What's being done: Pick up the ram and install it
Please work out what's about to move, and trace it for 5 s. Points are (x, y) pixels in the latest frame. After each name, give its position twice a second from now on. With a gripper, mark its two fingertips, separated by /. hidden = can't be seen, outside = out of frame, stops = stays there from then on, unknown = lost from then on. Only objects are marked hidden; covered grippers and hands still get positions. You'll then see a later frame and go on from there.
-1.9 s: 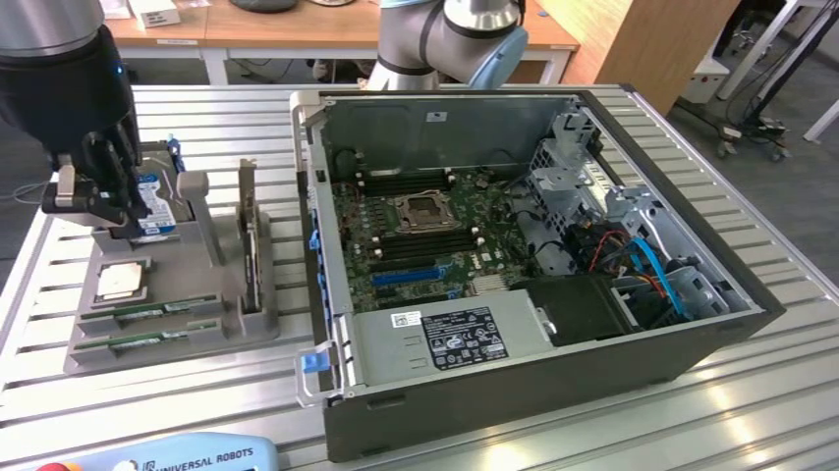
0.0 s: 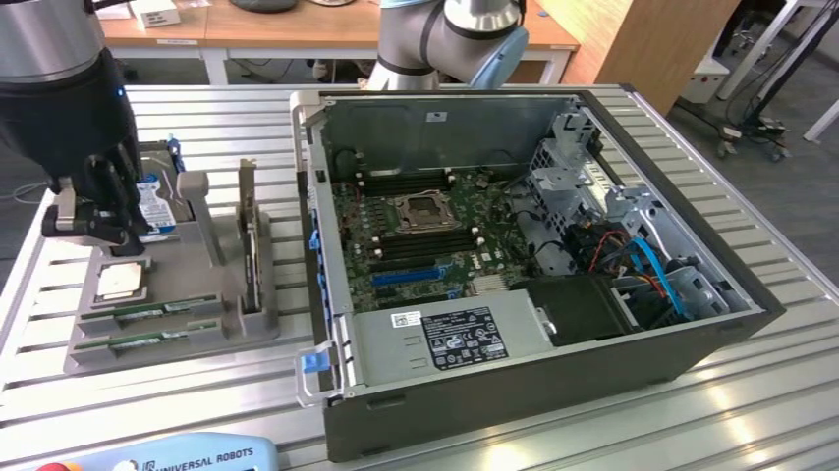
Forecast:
gripper: (135, 232)/(129, 250) (138, 239)/(132, 256) (141, 245)/(136, 263) (143, 252)/(138, 269) (146, 256)/(141, 273) (148, 261)/(143, 278) (148, 261)/(143, 278) (148, 262)/(143, 279) (148, 265)/(143, 282) (147, 269)/(142, 287) (147, 272)/(142, 290)

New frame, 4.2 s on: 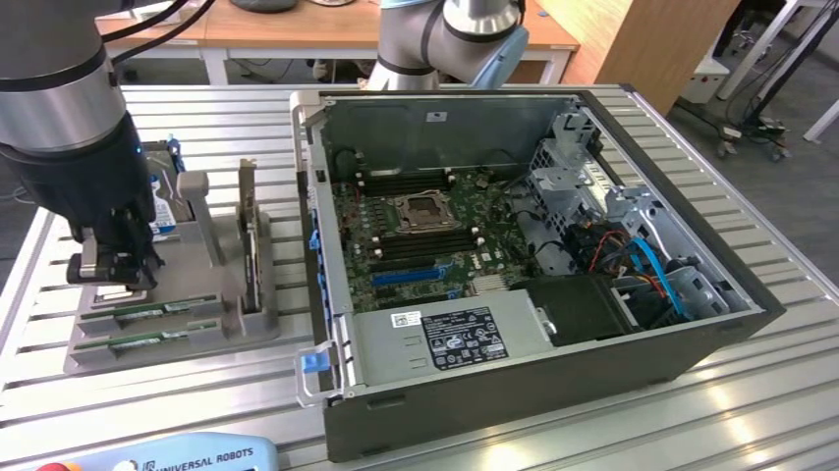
gripper: (147, 267)/(143, 285) (147, 271)/(142, 288) (147, 273)/(142, 291) (149, 279)/(144, 297) (152, 288)/(147, 305) (152, 288)/(147, 305) (154, 291)/(149, 308) (156, 296)/(152, 313) (159, 300)/(155, 318) (161, 304)/(157, 321) (162, 307)/(158, 324)

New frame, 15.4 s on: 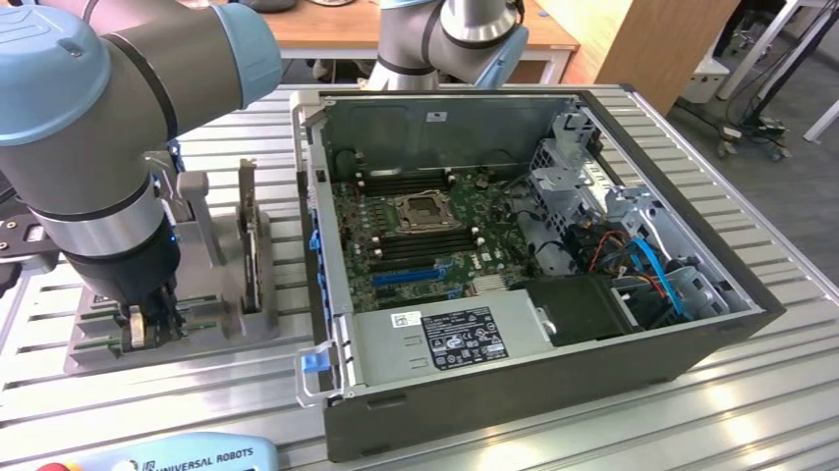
gripper: (169, 327)/(168, 337) (169, 327)/(168, 337) (169, 327)/(169, 337) (169, 330)/(169, 334) (169, 331)/(169, 333) (169, 331)/(169, 333) (169, 331)/(169, 333) (168, 329)/(168, 331) (167, 327)/(167, 329) (165, 324)/(165, 326) (162, 320)/(162, 321)

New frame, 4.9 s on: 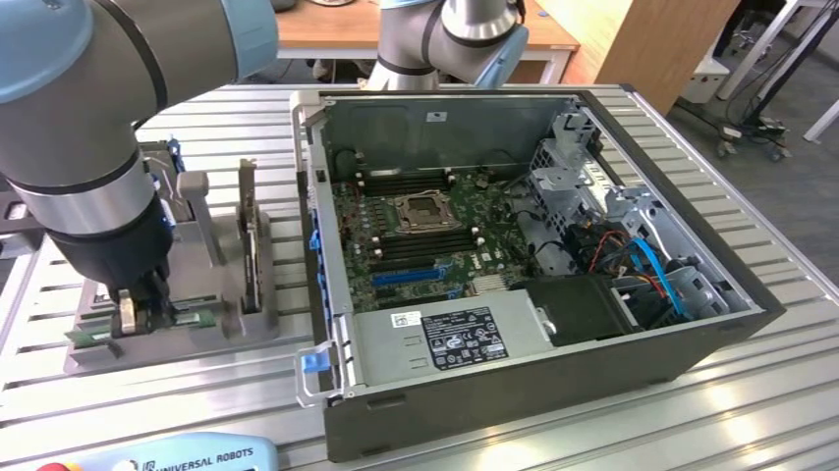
green RAM stick: (140, 327) (135, 320) (130, 312) (121, 300) (111, 286) (100, 272) (90, 260) (81, 248) (72, 235) (60, 220) (48, 205)
gripper: (163, 321)/(163, 322) (159, 314)/(159, 316) (154, 305)/(154, 307) (148, 293)/(147, 295) (140, 280)/(140, 282) (132, 266)/(132, 267) (125, 253)/(124, 254) (117, 239)/(117, 241) (110, 227)/(110, 229) (102, 212)/(101, 214) (92, 196)/(92, 198)

